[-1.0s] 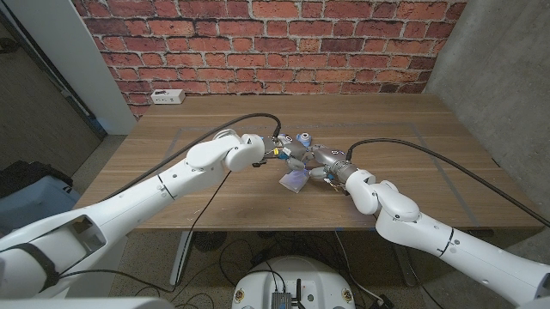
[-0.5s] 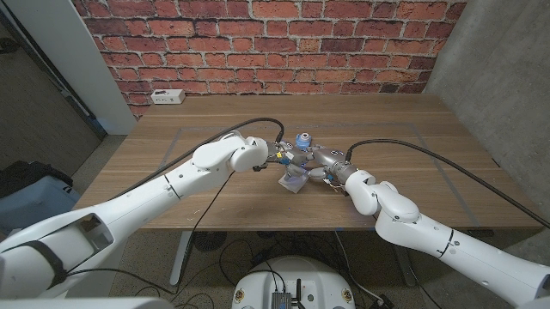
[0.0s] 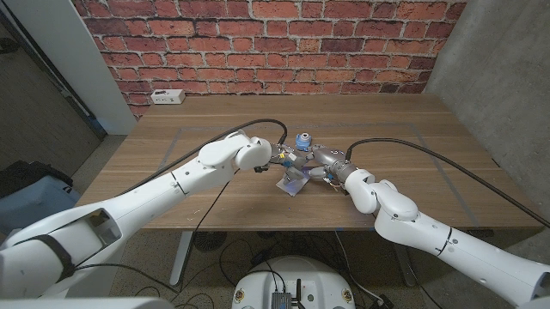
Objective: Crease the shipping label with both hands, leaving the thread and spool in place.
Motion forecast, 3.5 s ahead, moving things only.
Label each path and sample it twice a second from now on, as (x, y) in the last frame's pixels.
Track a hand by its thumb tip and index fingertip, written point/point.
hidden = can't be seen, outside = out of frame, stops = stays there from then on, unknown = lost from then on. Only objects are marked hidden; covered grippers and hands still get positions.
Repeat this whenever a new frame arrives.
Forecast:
left robot hand: (303, 178)/(310, 166) (305, 173)/(312, 162) (306, 168)/(314, 159) (304, 157)/(311, 150) (300, 145)/(307, 139) (294, 134)/(299, 127) (282, 127)/(287, 114) (273, 123)/(278, 106)
right robot hand: (305, 173)/(301, 161) (305, 170)/(300, 158) (304, 167)/(299, 154) (304, 159)/(300, 146) (303, 150)/(301, 136) (304, 142)/(303, 128) (305, 134)/(305, 123) (307, 130)/(307, 119)

